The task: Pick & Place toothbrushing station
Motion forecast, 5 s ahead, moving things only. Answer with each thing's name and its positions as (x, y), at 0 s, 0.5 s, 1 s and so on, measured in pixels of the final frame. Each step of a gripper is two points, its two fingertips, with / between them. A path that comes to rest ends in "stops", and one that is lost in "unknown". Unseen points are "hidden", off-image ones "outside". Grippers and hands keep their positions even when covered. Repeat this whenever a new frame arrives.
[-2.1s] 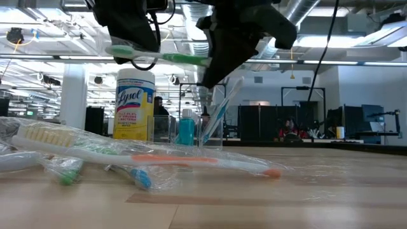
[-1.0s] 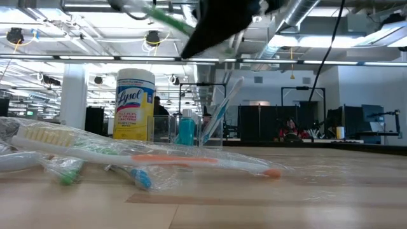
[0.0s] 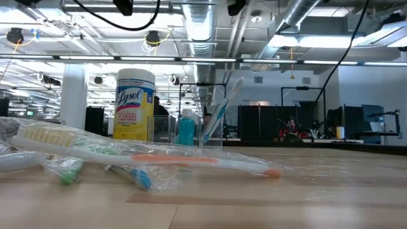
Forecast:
wrapped green and white toothbrush: hidden hidden hidden (226, 1) (225, 1) (225, 1) (223, 1) (219, 1) (211, 5) (205, 11) (200, 16)
robot's right gripper: outside outside outside outside outside outside outside outside (194, 12)/(194, 15) (199, 35)/(199, 38) (204, 44)/(203, 50)

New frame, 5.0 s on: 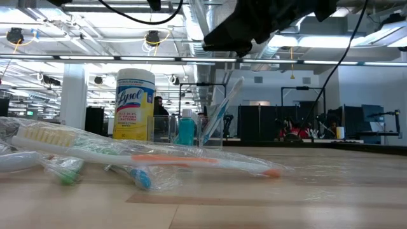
wrapped green and white toothbrush: (200, 16) (189, 36) (178, 56) (171, 64) (169, 57) (165, 55) (165, 61) (166, 70) (166, 77) (166, 80) (165, 85)
robot's left gripper: outside (195, 1)/(196, 1) (180, 49)/(181, 49) (177, 56)/(177, 56) (175, 47)/(176, 47) (169, 45)/(170, 45) (169, 49)/(170, 49) (172, 60)/(172, 60) (172, 69)/(172, 69) stops
robot's right gripper: (204, 44)/(203, 50) (211, 57)/(210, 63) (211, 55)/(210, 61) stops

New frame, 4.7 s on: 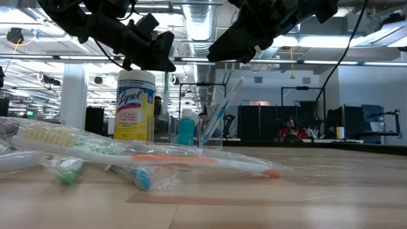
wrapped green and white toothbrush: (167, 80) (163, 89) (160, 98) (156, 106) (149, 111) stops
robot's left gripper: (174, 69)/(174, 69) (172, 71)/(175, 70) (171, 71)/(176, 70) (169, 60)/(174, 58) (172, 50)/(176, 47) (172, 35)/(174, 30) (143, 27)/(138, 17) (105, 69)/(97, 62) (70, 120)/(60, 119) (73, 125)/(56, 125) (69, 139)/(55, 141)
robot's right gripper: (210, 53)/(208, 59) (210, 53)/(208, 59) (210, 53)/(208, 59) (210, 53)/(208, 59) (210, 53)/(208, 59) (210, 52)/(208, 59) (215, 44)/(212, 52) stops

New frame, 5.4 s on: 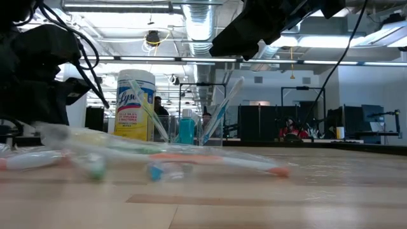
wrapped green and white toothbrush: (108, 148) (121, 126) (144, 82) (166, 47) (181, 11) (175, 3) stops
robot's left gripper: (67, 139)/(66, 139) (76, 121)/(76, 121) (105, 78)/(105, 78) (129, 41)/(129, 41) (148, 9)/(148, 9) outside outside outside stops
robot's right gripper: (213, 46)/(210, 54) (213, 46)/(210, 53) (210, 38)/(207, 47) (206, 15)/(203, 29) outside/(185, 12) outside outside/(160, 0) outside/(159, 5) outside/(156, 2) outside/(157, 8) outside/(157, 3)

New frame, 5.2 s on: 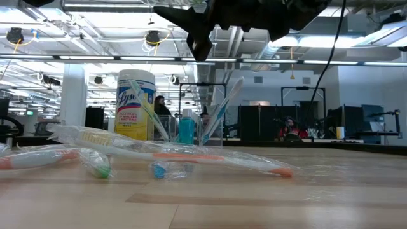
wrapped green and white toothbrush: (175, 0) (177, 0) (171, 9) (163, 19) (155, 27) (151, 32) (158, 34) (180, 25) (198, 30) (205, 46) (209, 58)
robot's right gripper: outside/(155, 9) outside/(155, 7) outside/(124, 5) outside/(127, 9) outside/(129, 2) (129, 4)/(128, 6) (132, 12)/(131, 13) (159, 0)/(159, 1) (189, 15)/(189, 16) (193, 38)/(193, 38) (201, 54)/(202, 54)

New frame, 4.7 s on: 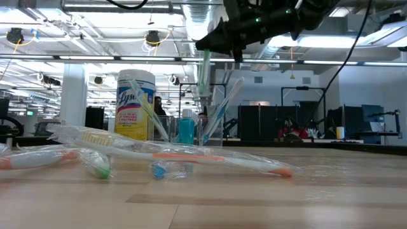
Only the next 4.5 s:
wrapped green and white toothbrush: (207, 51) (211, 63) (213, 76) (211, 89) (211, 92) (211, 94) (211, 96) (214, 105) (216, 107) (218, 107)
robot's right gripper: (196, 45)/(196, 46) (204, 57)/(204, 57) (206, 64)/(206, 64) (202, 82)/(203, 82) (202, 83)/(203, 84) (202, 86)/(204, 87) (201, 86)/(203, 88) (200, 86)/(205, 90) (203, 85)/(208, 90) (210, 67)/(214, 73)

